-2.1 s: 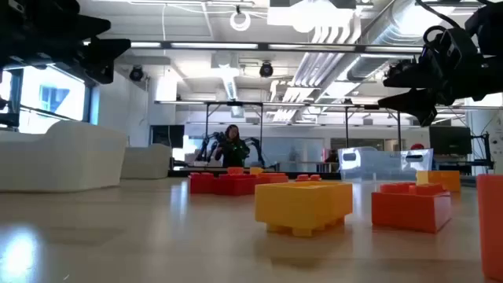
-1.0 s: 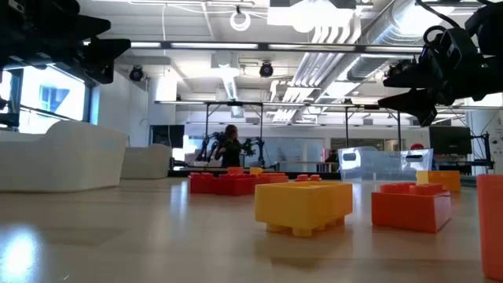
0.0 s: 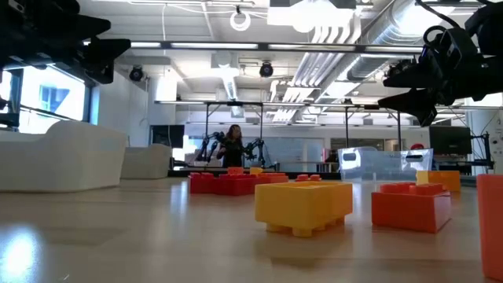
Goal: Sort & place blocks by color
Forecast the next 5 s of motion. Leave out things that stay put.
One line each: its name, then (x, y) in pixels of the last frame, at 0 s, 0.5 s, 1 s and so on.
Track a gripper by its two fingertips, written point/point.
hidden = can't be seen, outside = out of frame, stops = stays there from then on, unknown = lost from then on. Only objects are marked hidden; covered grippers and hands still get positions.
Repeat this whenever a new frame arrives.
robot's left gripper: (130, 42)/(111, 26) (130, 42)/(111, 26) (130, 42)/(111, 26) (130, 42)/(111, 26) (130, 42)/(111, 26) (130, 42)/(111, 26) (130, 42)/(111, 26) (130, 42)/(111, 27) (130, 41)/(111, 26) (130, 38)/(111, 20) (133, 38)/(117, 17)

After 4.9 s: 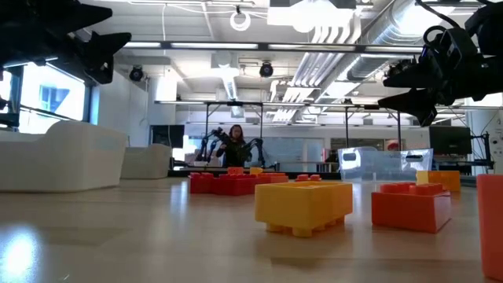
robot's left gripper: (131, 36)/(114, 15) (133, 28)/(118, 6) (144, 2)/outside (136, 3)/outside (75, 2)/outside outside outside outside outside outside outside

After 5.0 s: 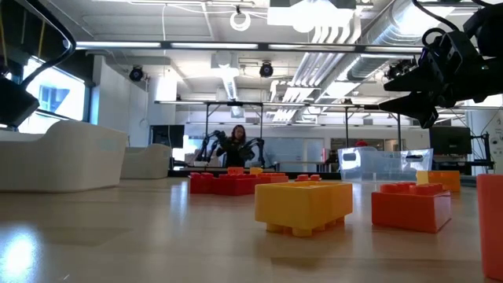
long red block: hidden hidden (2, 84) (75, 97) (68, 116) (57, 136) hidden hidden hidden hidden hidden
robot's left gripper: outside outside outside (81, 110)/(79, 107) (73, 126)/(72, 124) (56, 149)/(52, 147) (56, 153)/(46, 152) (67, 142)/(57, 139) (106, 118)/(104, 113) (151, 96)/(154, 87) (158, 92)/(160, 83)
robot's right gripper: (383, 89)/(379, 107) (383, 89)/(379, 107) (383, 90)/(379, 107) (383, 90)/(379, 107) (383, 88)/(378, 105) (378, 90)/(377, 107) (378, 84)/(377, 103) (384, 68)/(384, 84) (387, 95)/(389, 105) (396, 98)/(394, 110) (409, 121)/(400, 128)

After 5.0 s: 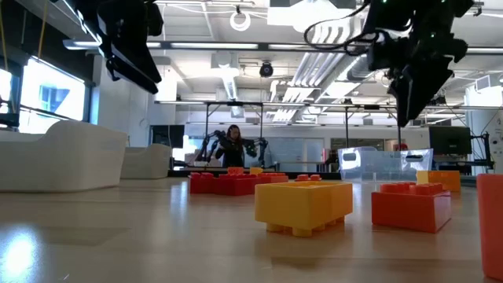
orange block: (439, 182) (439, 182) (434, 178) (411, 162) (388, 146) (367, 123) (363, 122) (369, 137) (374, 152) (376, 164) (376, 175)
robot's left gripper: (158, 92)/(160, 83) (158, 92)/(160, 83) (158, 92)/(160, 83) (158, 92)/(161, 84) (178, 79)/(181, 71) (194, 81)/(197, 78) (209, 86)/(212, 85) (215, 67)/(219, 64) (220, 91)/(223, 92) (236, 113)/(236, 115) (239, 133)/(238, 136)
robot's right gripper: (409, 121)/(400, 128) (430, 155)/(414, 156) (440, 182)/(423, 175) (440, 187)/(435, 185) (389, 155)/(387, 153) (348, 115)/(348, 113) (359, 124)/(361, 122) (364, 141)/(367, 140) (369, 154)/(372, 153) (365, 156)/(371, 154) (364, 156)/(373, 154)

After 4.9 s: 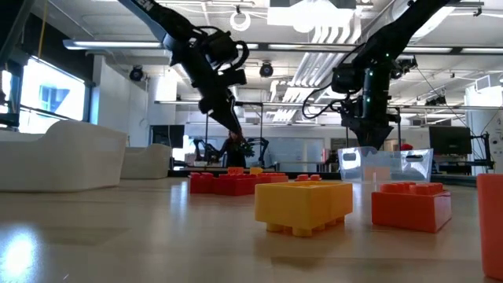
small red-orange block: (235, 174) (235, 174) (235, 174) (235, 174) (235, 174) (235, 174) (235, 173) (230, 154) (207, 105) (173, 116) (154, 123)
robot's left gripper: (240, 130)/(239, 133) (238, 145)/(235, 149) (244, 132)/(241, 136) (237, 144)/(234, 147) (239, 160)/(234, 164) (236, 174)/(230, 179) (235, 176)/(233, 177) (229, 155)/(228, 156) (207, 107)/(206, 107) (171, 119)/(173, 119) (151, 125)/(155, 125)
robot's right gripper: (364, 156)/(373, 154) (366, 157)/(375, 156) (366, 157)/(376, 156) (368, 157)/(377, 156) (367, 157)/(377, 156) (367, 157)/(377, 156) (371, 157)/(381, 156) (373, 127)/(384, 129) (381, 111)/(392, 115) (402, 107)/(412, 111) (432, 102)/(443, 105)

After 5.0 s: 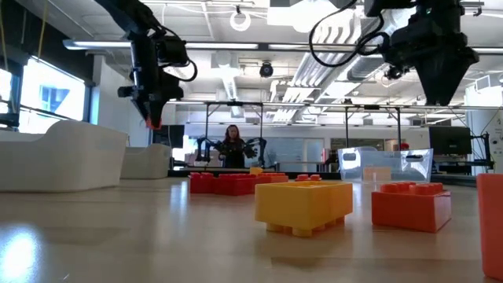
small red-orange block: (154, 123) (152, 128) (148, 144) hidden hidden hidden hidden hidden hidden hidden hidden
long red block: hidden hidden hidden hidden hidden hidden hidden (500, 190) (499, 190) (453, 167) (378, 129)
robot's left gripper: (151, 125)/(155, 125) (147, 127)/(153, 127) (146, 146)/(151, 146) (141, 148)/(148, 149) (151, 139)/(158, 140) (163, 113)/(170, 111) (166, 108)/(173, 106) (167, 108)/(174, 106) (168, 108)/(175, 106) (186, 102)/(191, 100) (208, 90)/(211, 87)
robot's right gripper: (432, 102)/(443, 105) (467, 97)/(484, 96) (489, 90)/outside outside (497, 95)/outside (499, 126)/outside (492, 164)/outside (499, 194)/outside outside (441, 170)/(453, 176) (365, 127)/(372, 136)

